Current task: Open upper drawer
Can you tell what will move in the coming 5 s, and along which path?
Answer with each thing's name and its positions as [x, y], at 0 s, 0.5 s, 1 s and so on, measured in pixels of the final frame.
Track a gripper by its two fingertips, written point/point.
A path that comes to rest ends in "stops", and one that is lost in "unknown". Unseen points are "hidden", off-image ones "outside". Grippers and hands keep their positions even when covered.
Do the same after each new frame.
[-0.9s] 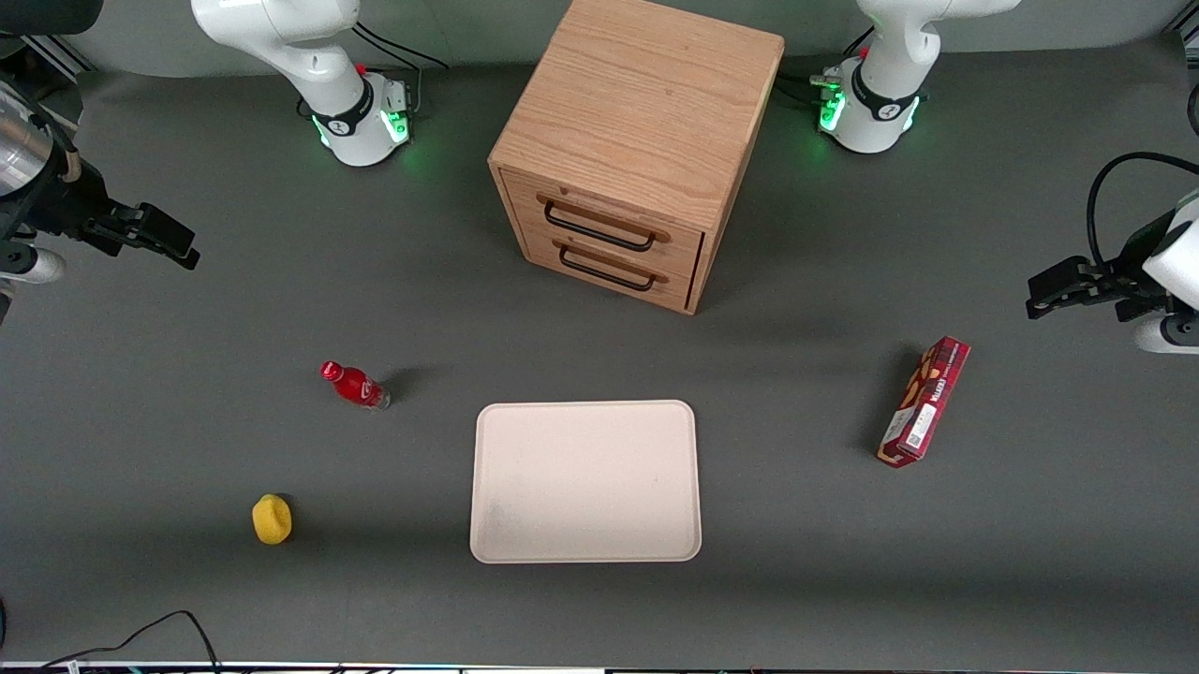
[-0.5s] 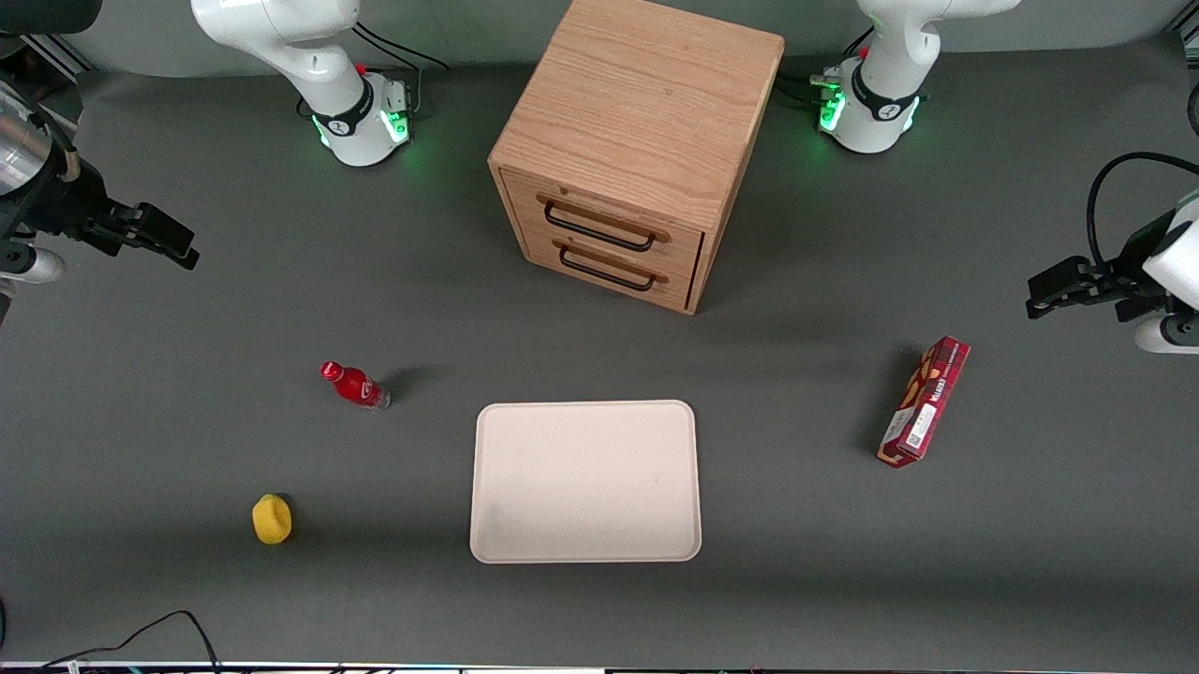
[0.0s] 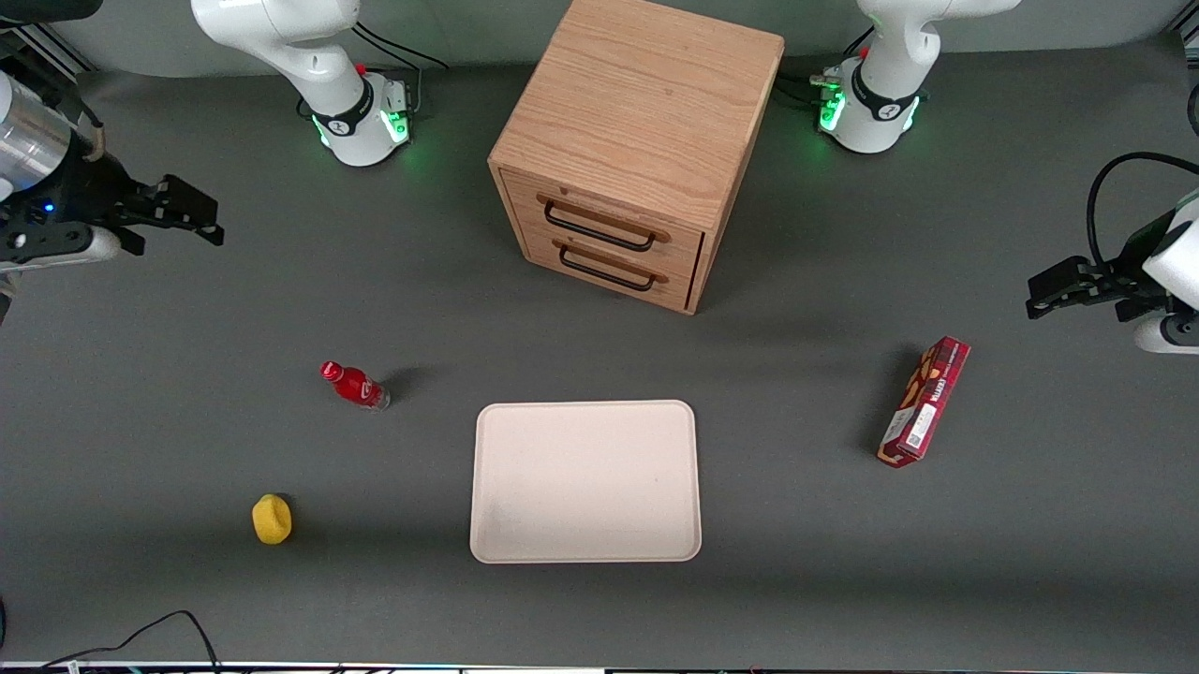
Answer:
upper wooden drawer with black handle: [624, 165] [624, 165] [624, 165] [624, 165] [624, 165] [621, 170] [607, 204] [592, 238] [579, 268] [570, 289] [570, 290]
gripper: [148, 249]/[220, 239] [305, 241]/[362, 205] [468, 256]/[513, 208] [561, 284]/[597, 235] [576, 280]/[610, 233] [581, 278]/[614, 232] [569, 303]/[603, 257] [540, 354]/[577, 311] [515, 389]/[550, 345] [487, 419]/[523, 373] [432, 431]/[477, 378]

